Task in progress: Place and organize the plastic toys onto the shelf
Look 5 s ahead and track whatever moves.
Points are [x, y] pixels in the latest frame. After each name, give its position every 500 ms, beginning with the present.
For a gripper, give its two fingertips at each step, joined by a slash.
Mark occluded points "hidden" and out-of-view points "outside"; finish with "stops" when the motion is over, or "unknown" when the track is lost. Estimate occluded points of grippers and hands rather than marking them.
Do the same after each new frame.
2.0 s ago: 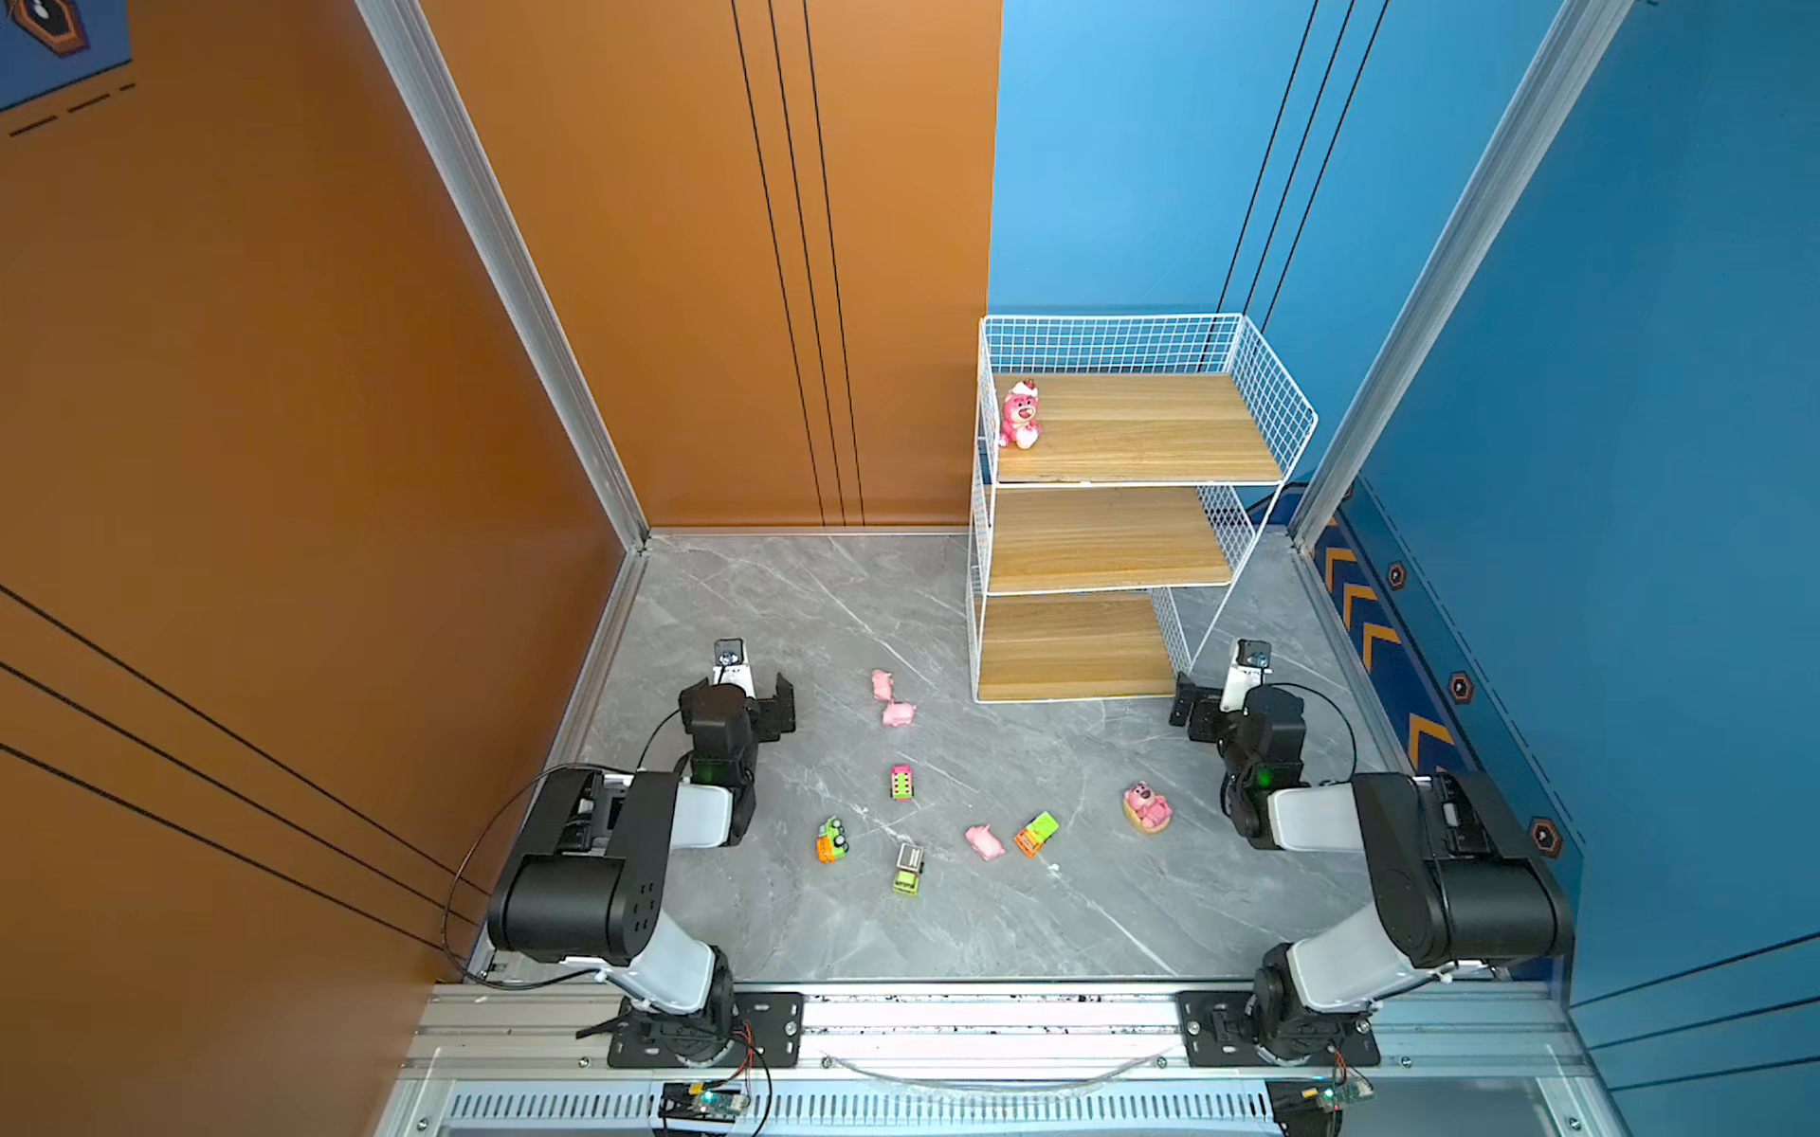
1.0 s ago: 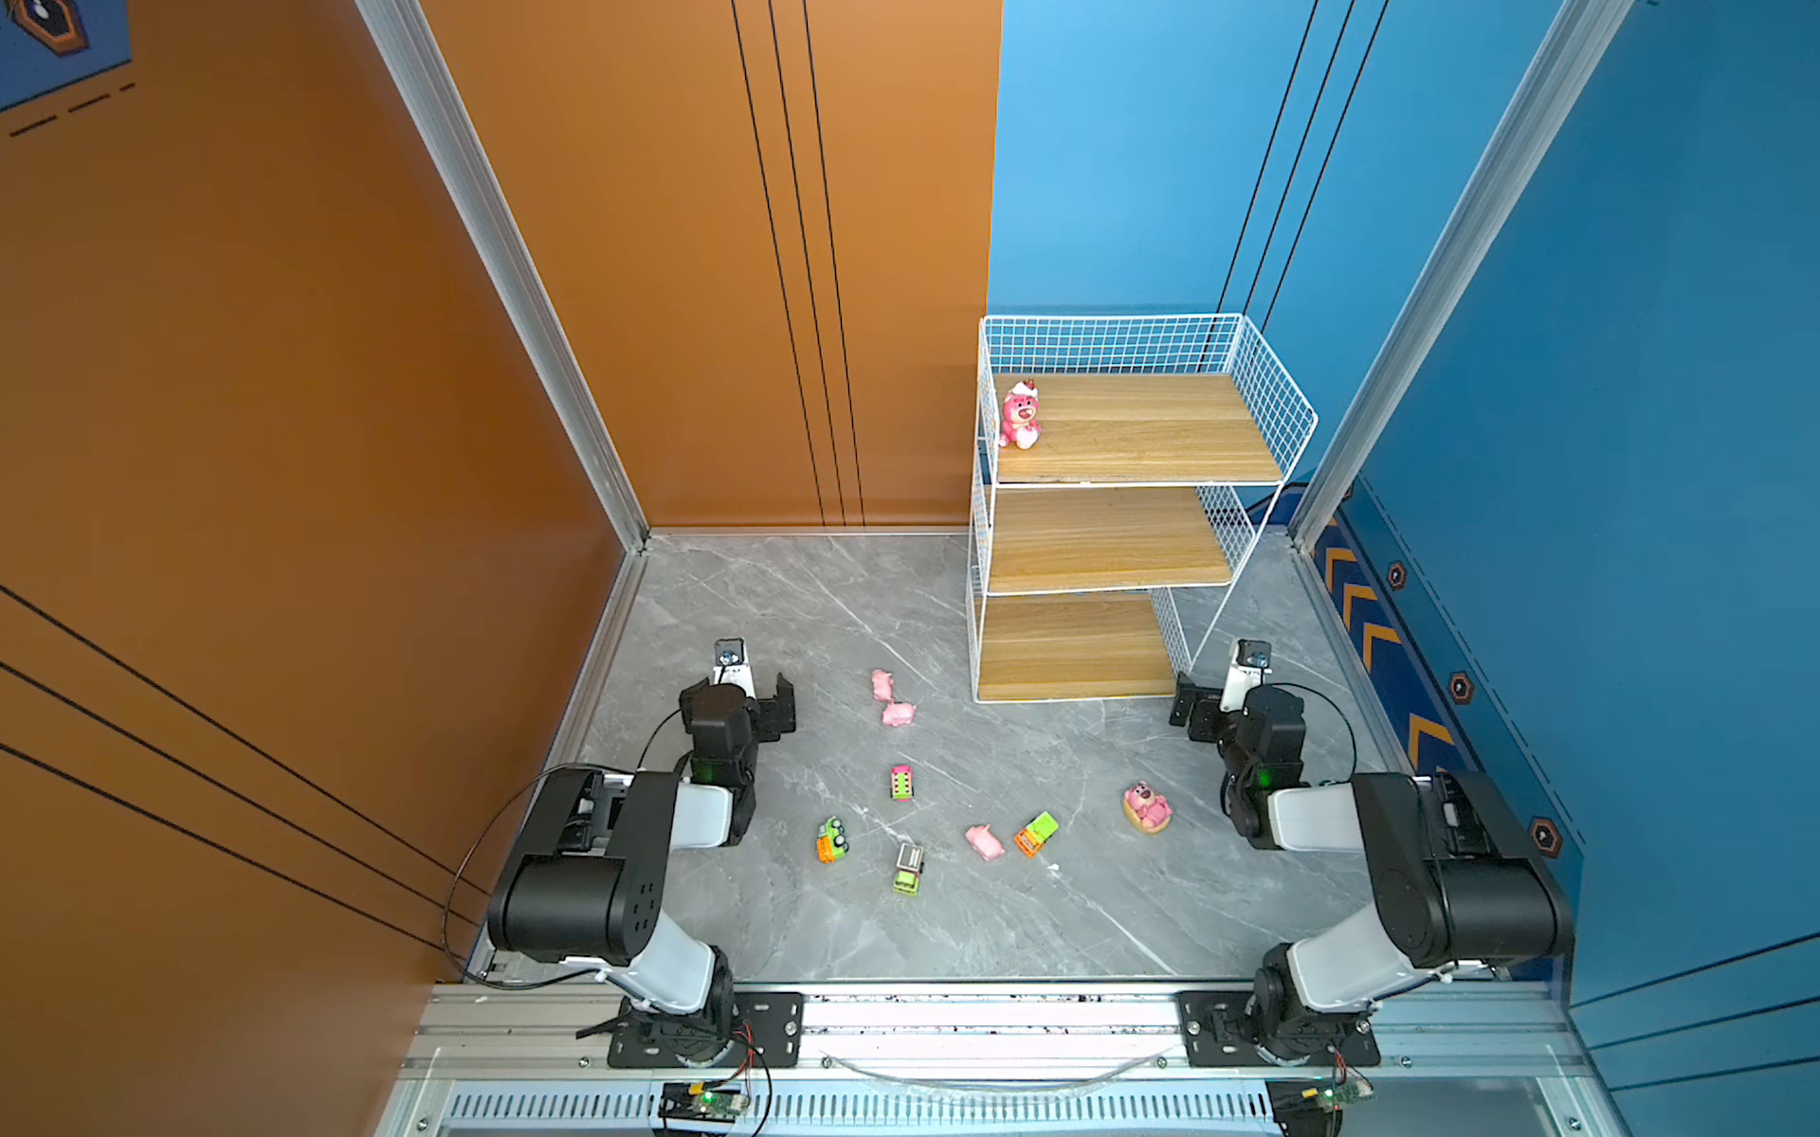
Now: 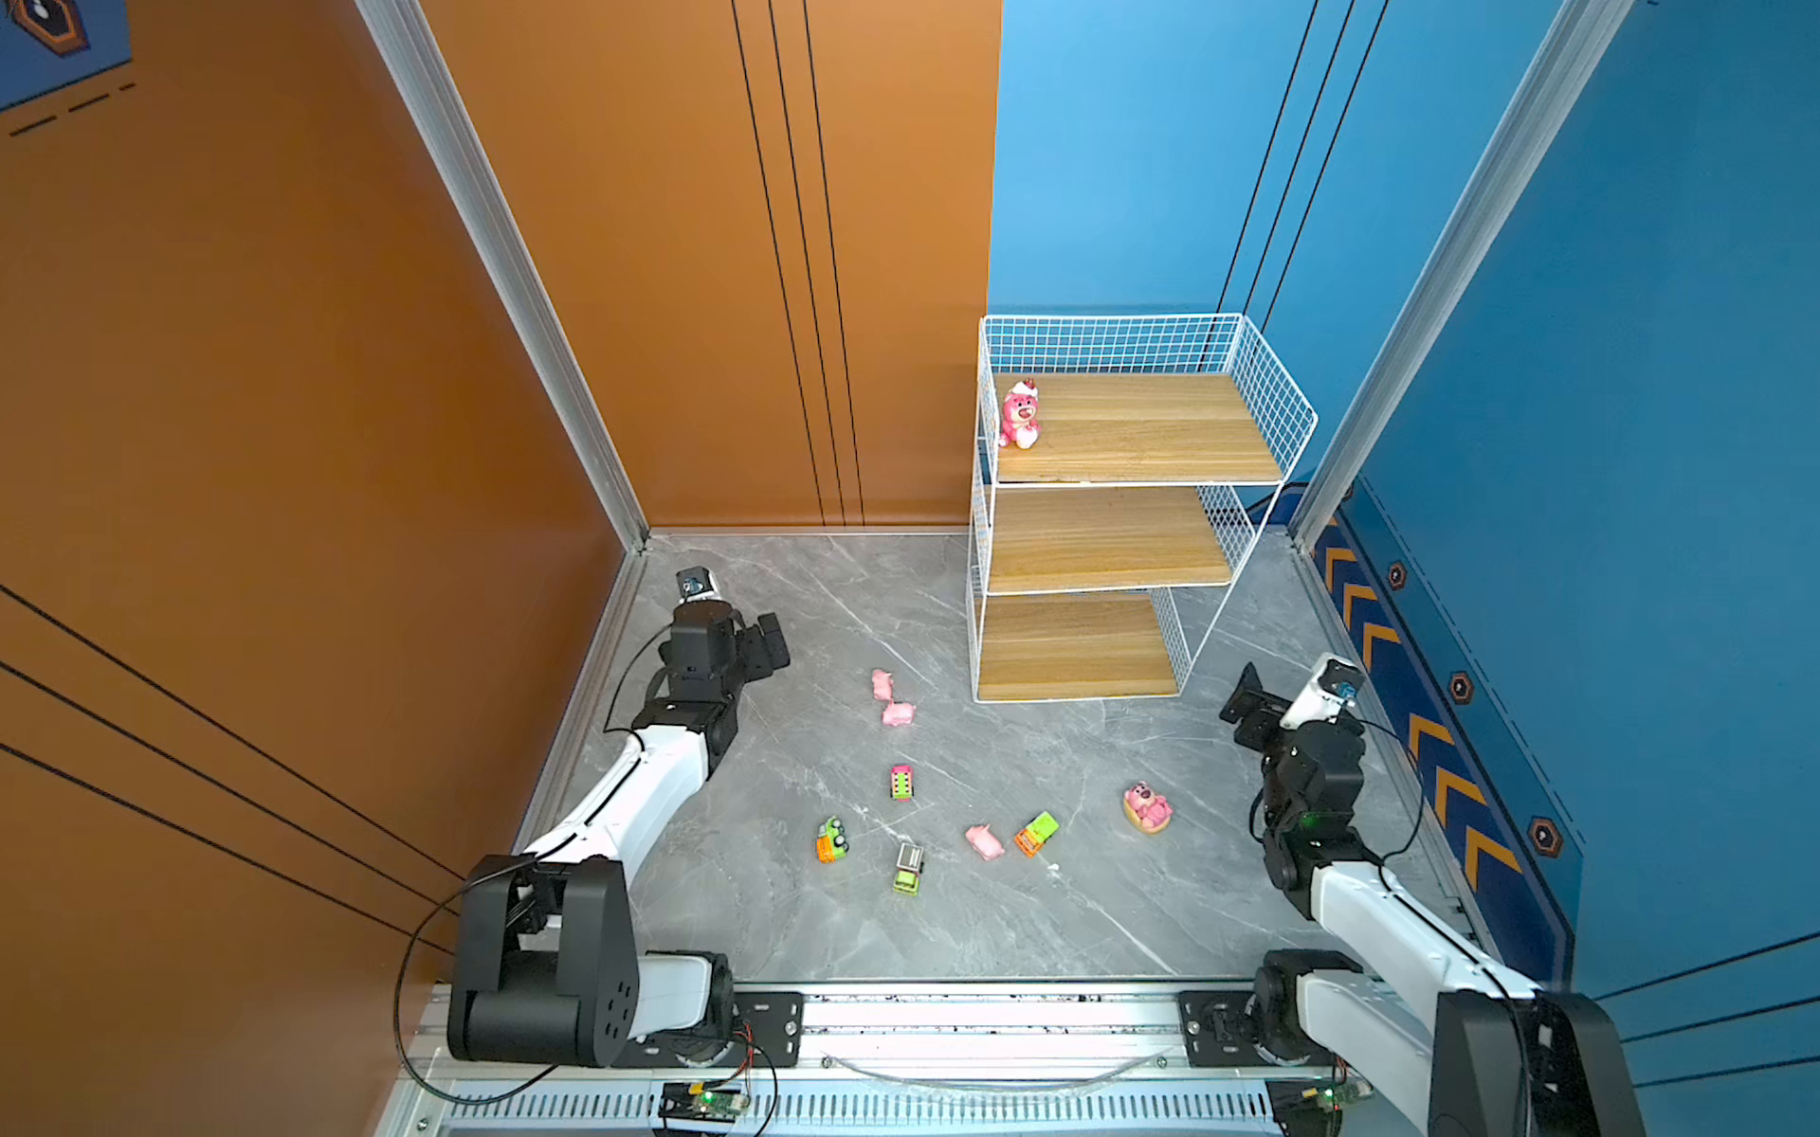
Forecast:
white wire shelf with wooden boards: [1120, 500] [1120, 500] [1120, 500] [1120, 500] [1118, 500] [1075, 494] [1037, 488] [1006, 484] stops
pink bear figure: [1018, 418] [1018, 418] [1018, 418] [1018, 418] [1015, 415] [967, 406] [929, 399] [898, 396] stops
robot's left gripper: [698, 635]/[767, 617] [808, 597]/[863, 568] [888, 602]/[928, 564] [907, 608]/[937, 564] [906, 602]/[934, 558] [867, 614]/[892, 568] [842, 610]/[866, 563] [805, 624]/[831, 576] [769, 650]/[802, 601] [747, 675]/[796, 631] [762, 740]/[827, 711]
robot's right gripper: [1250, 668]/[1322, 696] [1297, 583]/[1356, 629] [1242, 588]/[1277, 638] [1189, 585]/[1203, 637] [1175, 574]/[1175, 626] [1134, 570]/[1135, 621] [1105, 561]/[1109, 612] [1080, 548]/[1084, 598] [1074, 543]/[1080, 594] [1158, 540]/[1166, 592] [1138, 606]/[1189, 642]

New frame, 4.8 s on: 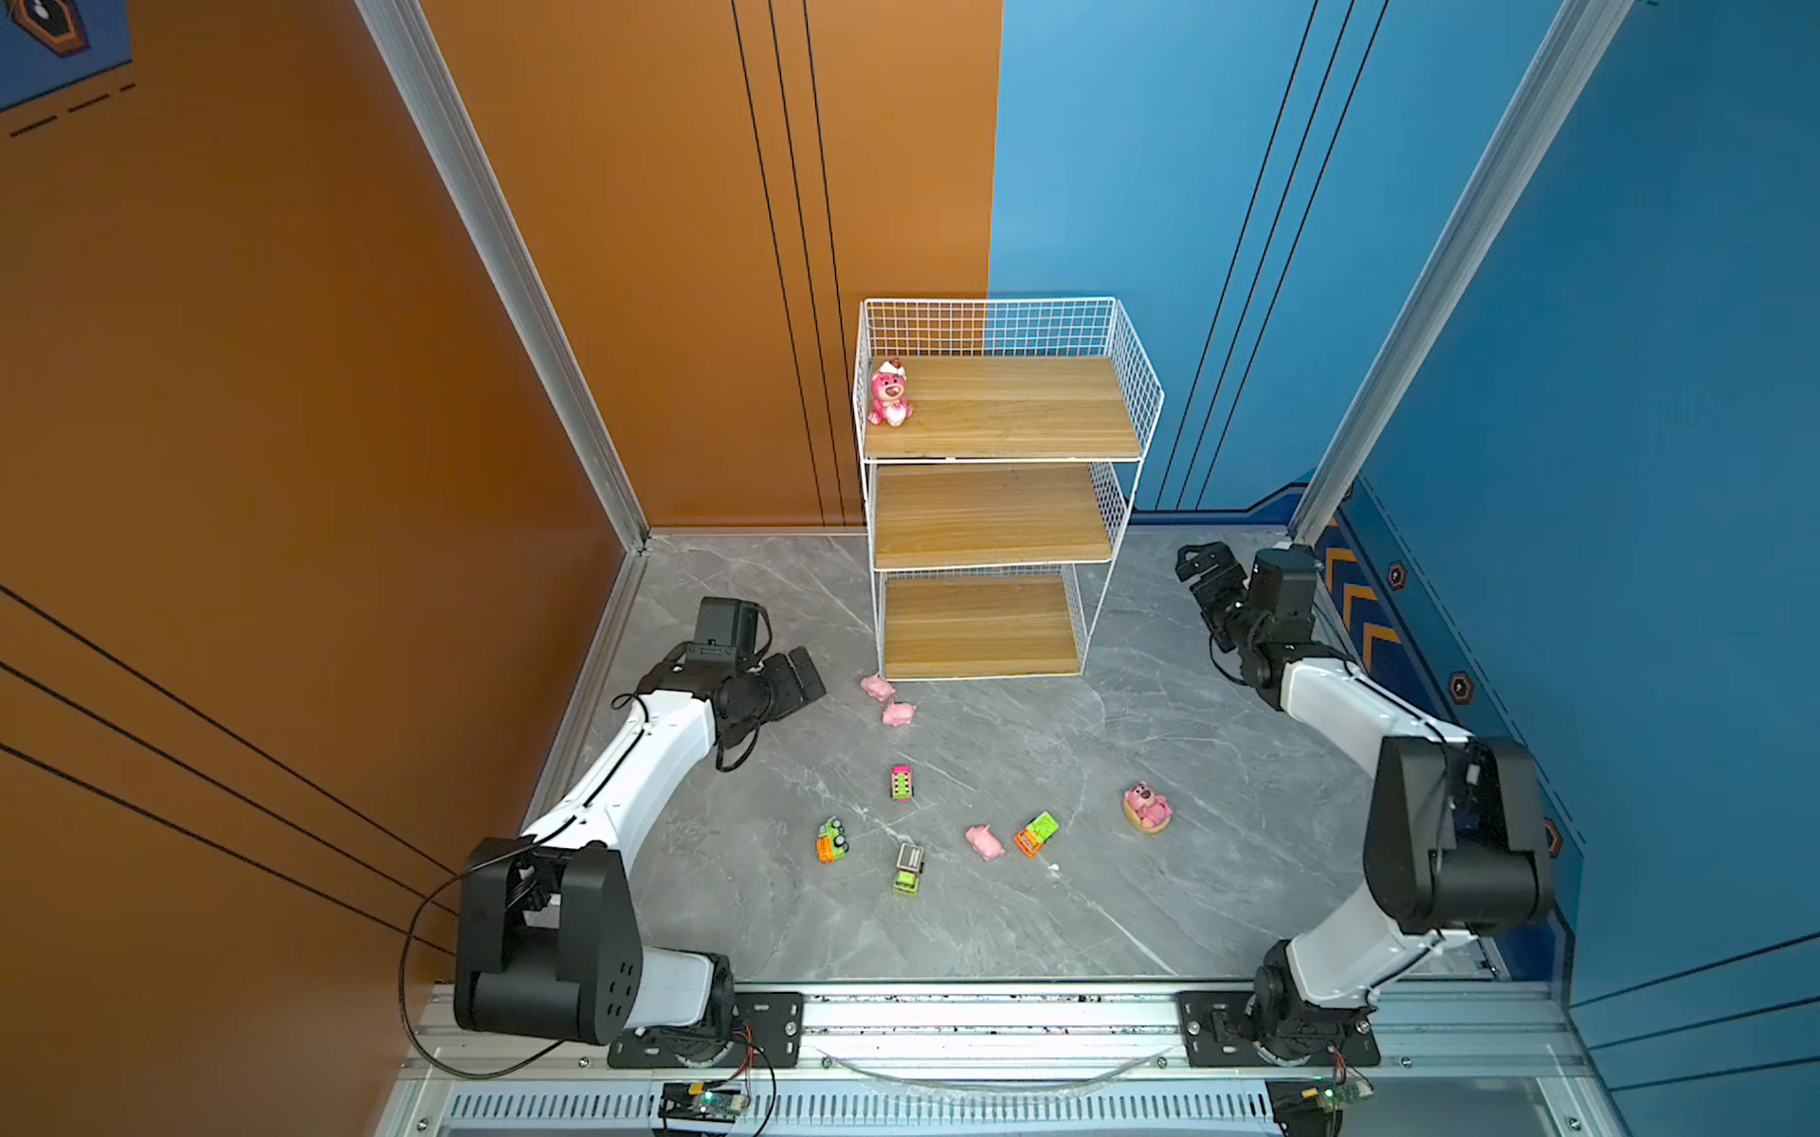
small pink pig toy: [984, 841] [984, 841] hidden hidden hidden hidden hidden hidden hidden [978, 762] [976, 756]
robot's left gripper: [756, 713]/[816, 678] [765, 766]/[833, 744] [770, 771]/[838, 749] stops
robot's right gripper: [1181, 551]/[1210, 602] [1051, 719]/[1113, 715] [986, 820]/[1027, 792] [973, 848]/[999, 823] [974, 839]/[986, 825] [983, 768]/[995, 754] [979, 764]/[991, 745] [957, 787]/[978, 756] [966, 744]/[1001, 717] [990, 796]/[1025, 775] [990, 788]/[1025, 773]

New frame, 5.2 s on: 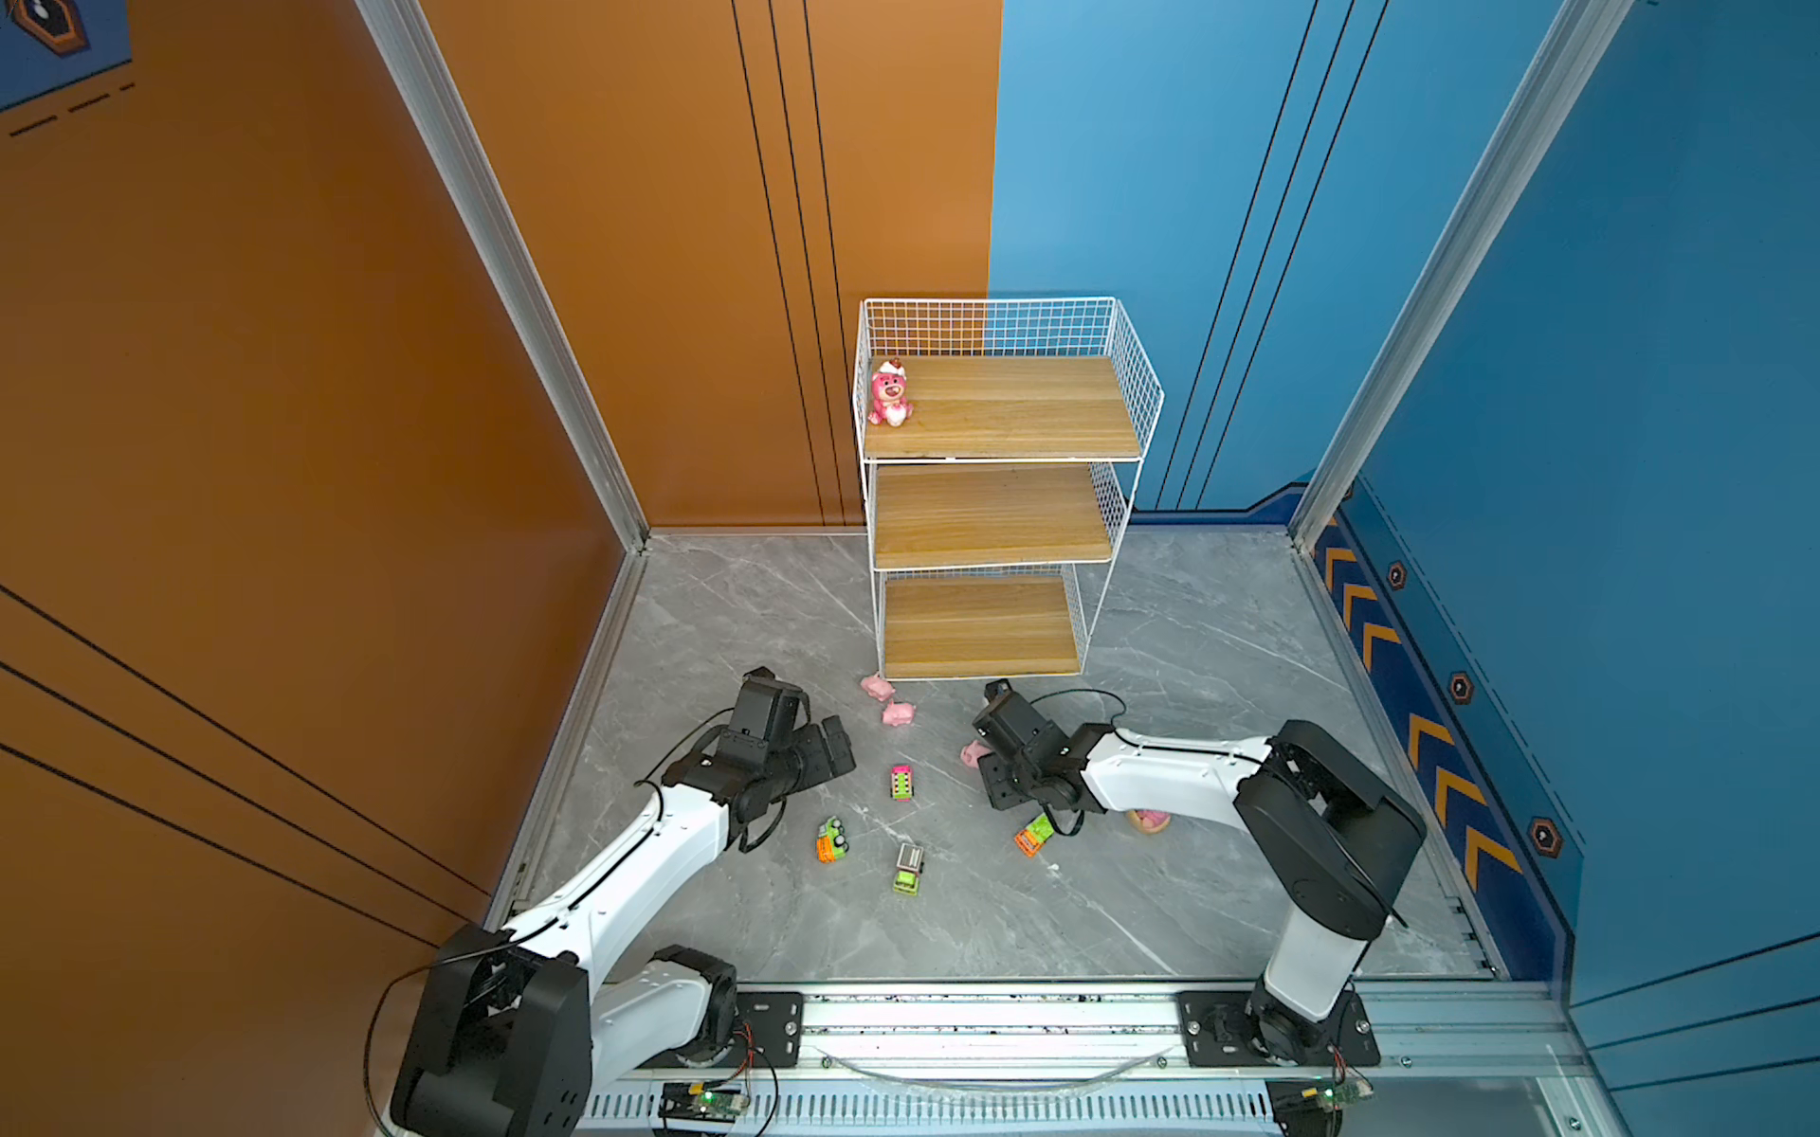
robot's left gripper: [783, 765]/[846, 739] [782, 764]/[846, 739] [781, 764]/[845, 738] [787, 705]/[855, 687] [787, 715]/[858, 713] [779, 709]/[850, 708] [767, 709]/[838, 705] [763, 710]/[834, 704] stops
robot's right gripper: [989, 776]/[1024, 764] [1001, 752]/[1038, 743] [974, 738]/[1012, 731] [965, 717]/[1008, 710] [945, 742]/[994, 738] [934, 751]/[981, 749] [937, 748]/[964, 746] [938, 746]/[954, 744] [930, 716]/[946, 713] [911, 667]/[927, 664] [901, 637]/[918, 635]

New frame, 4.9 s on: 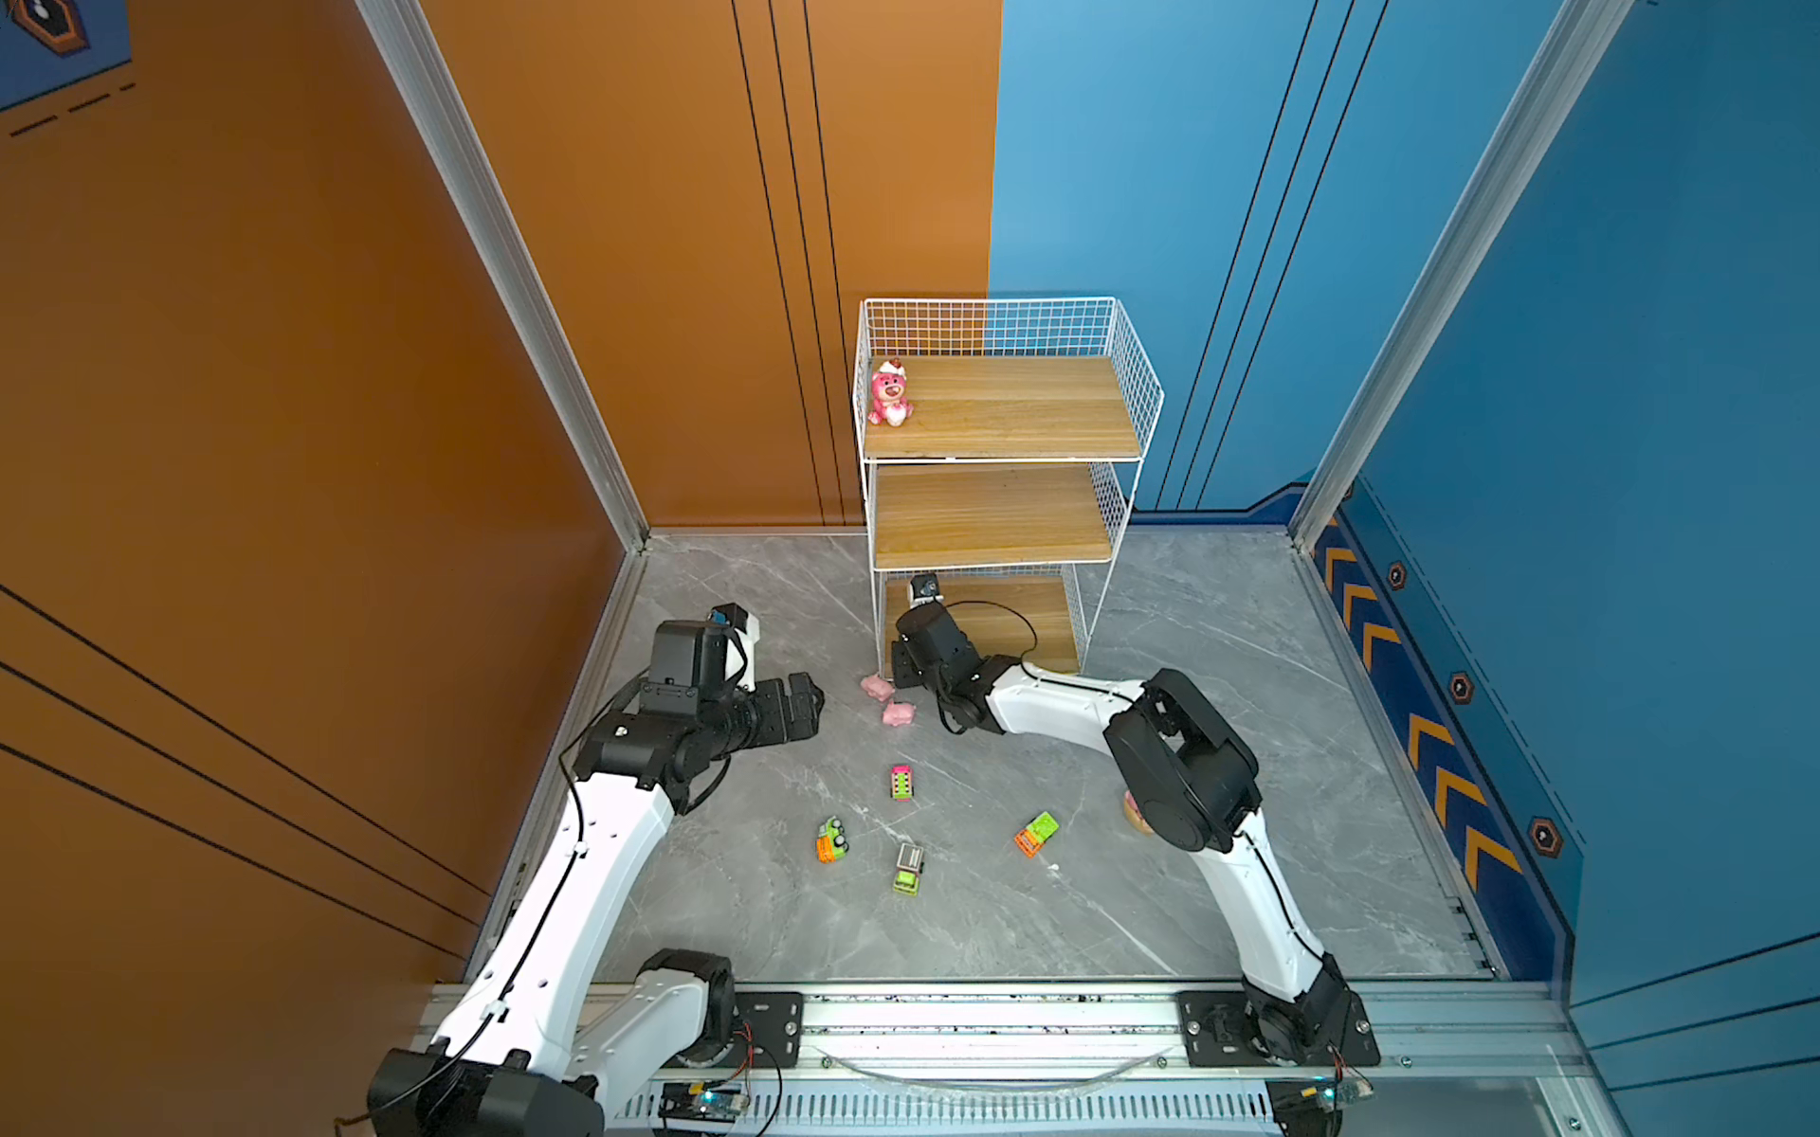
small pink pig toy: [899, 713] [899, 713] [899, 713] [899, 713] hidden hidden hidden [953, 748] [958, 748] hidden hidden
robot's right gripper: [902, 641]/[918, 638] [899, 636]/[917, 633] [891, 633]/[926, 628] [912, 648]/[952, 642] [887, 701]/[931, 693] [886, 712]/[922, 707] [902, 719]/[922, 716] [959, 768]/[988, 760] [968, 756]/[1006, 747] [937, 743]/[982, 743] [937, 747]/[980, 749]

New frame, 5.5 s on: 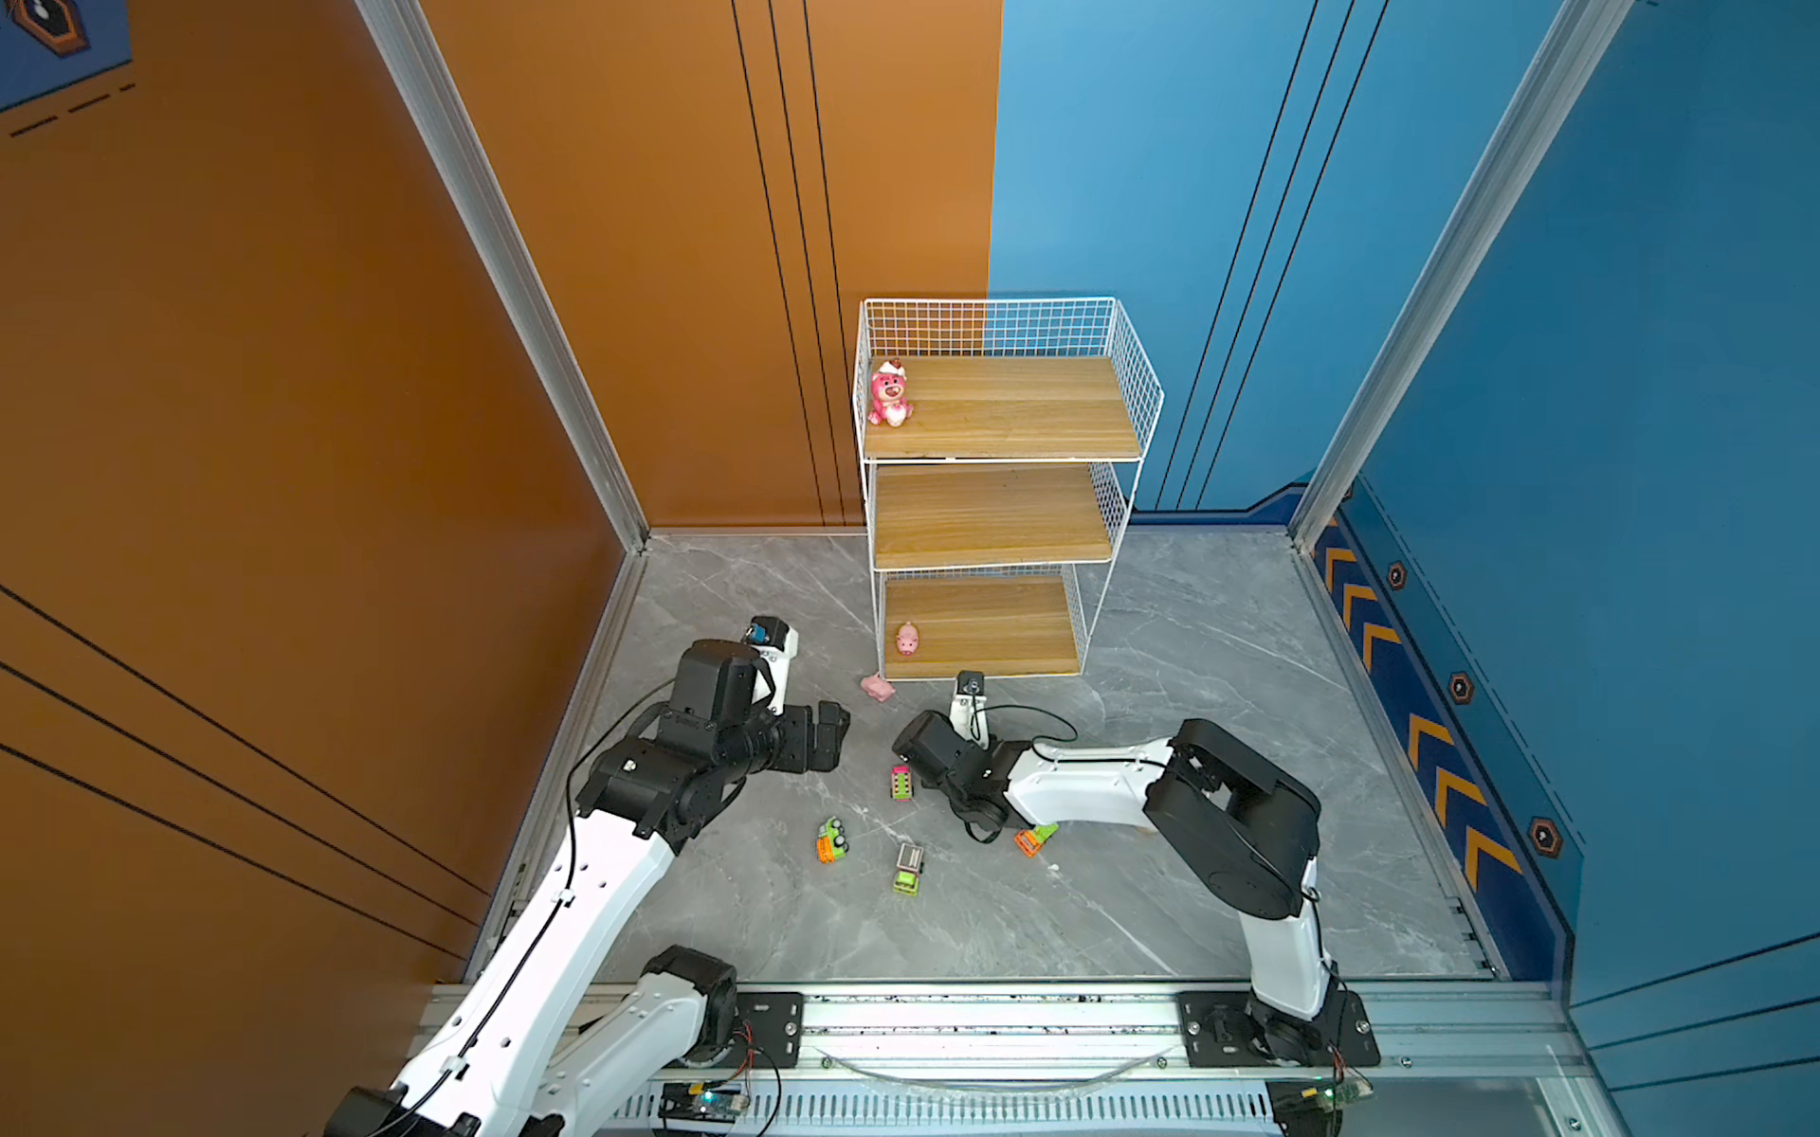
robot's right gripper: [941, 740]/[970, 742] [948, 743]/[965, 744] [968, 701]/[982, 701] [953, 655]/[967, 654] [951, 638]/[966, 638] [950, 636]/[968, 636] [946, 637]/[979, 636] [944, 682]/[991, 675] [882, 710]/[929, 688] [871, 708]/[908, 685] [864, 700]/[894, 681]

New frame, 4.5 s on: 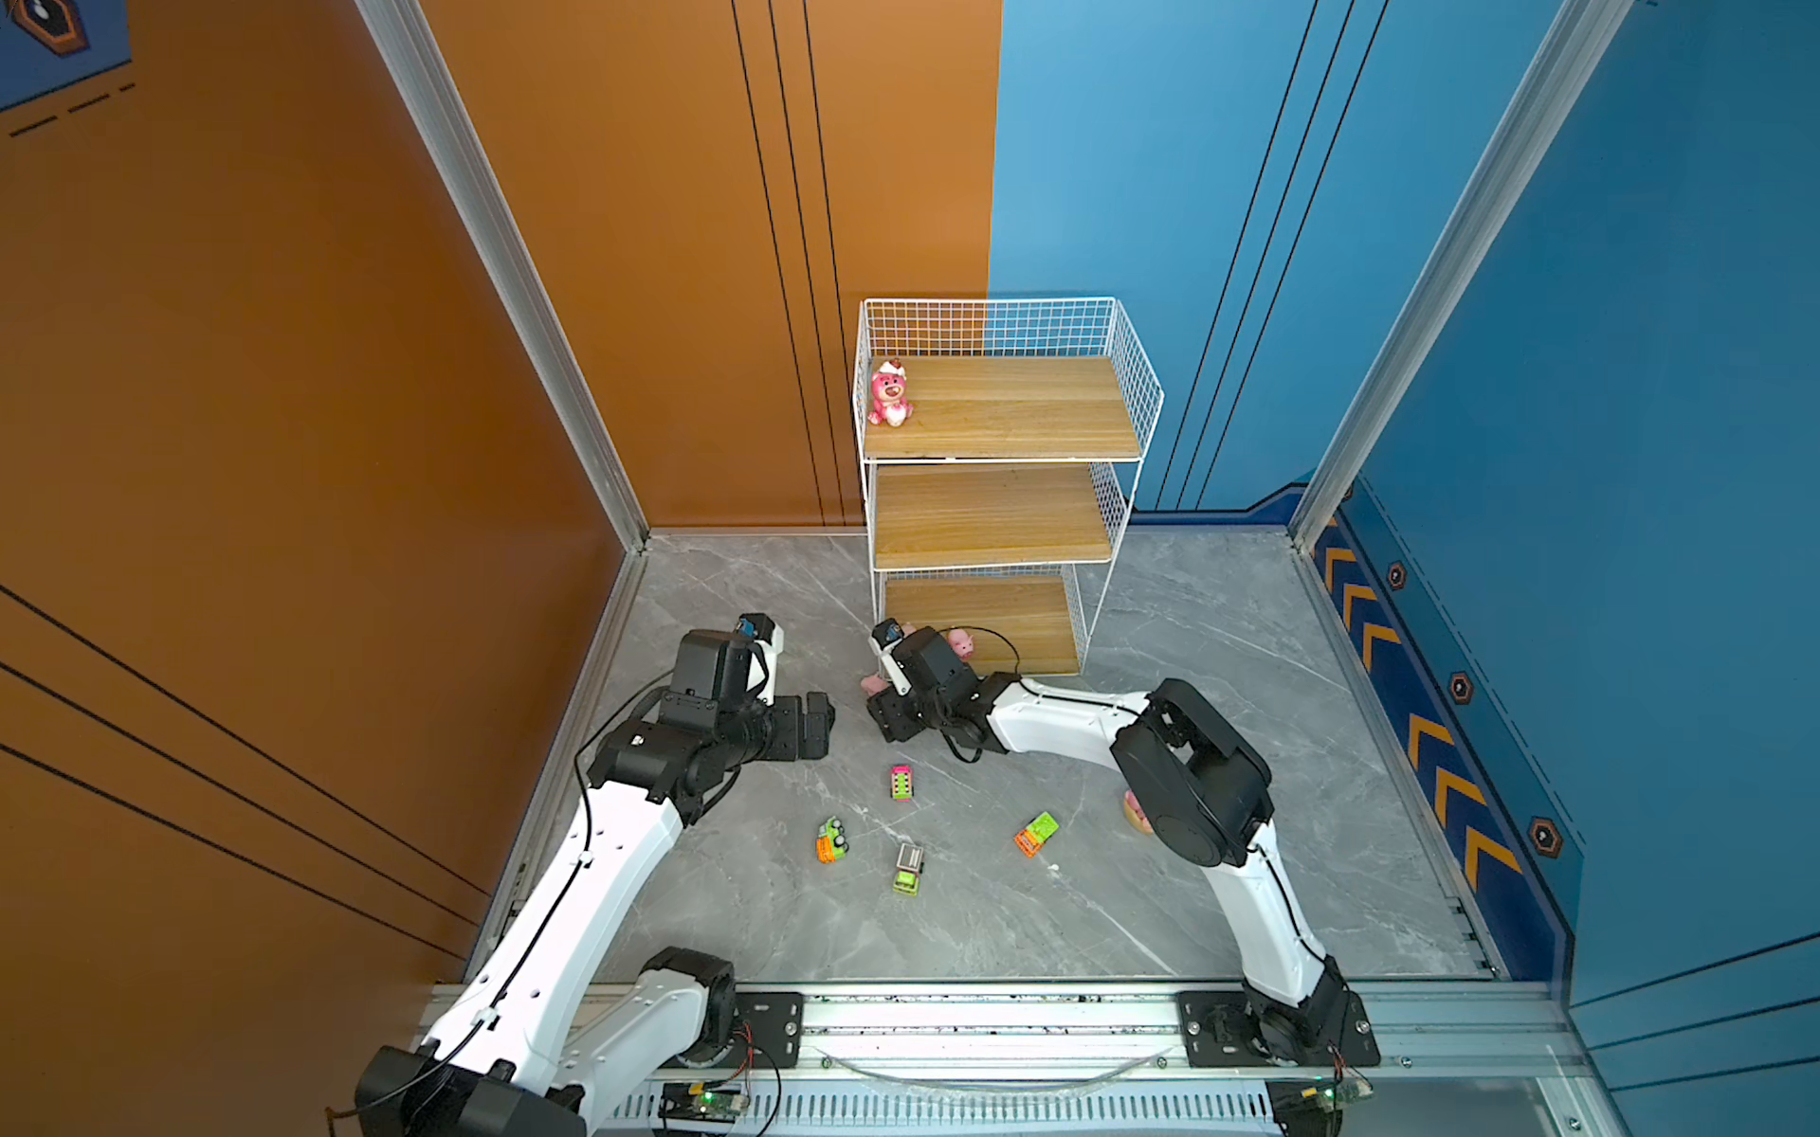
small pink pig toy: [876, 685] [876, 685] [880, 691] hidden hidden [970, 750] hidden hidden [967, 753] [959, 753] [942, 753]
robot's right gripper: [870, 708]/[909, 684] [864, 701]/[894, 681] [877, 696]/[888, 689] [920, 719]/[928, 713] [981, 750]/[989, 742] [969, 778]/[983, 758] [960, 787]/[985, 758] [967, 757]/[1000, 738] [998, 756]/[1033, 745] [979, 737]/[1014, 726] [935, 729]/[969, 710]

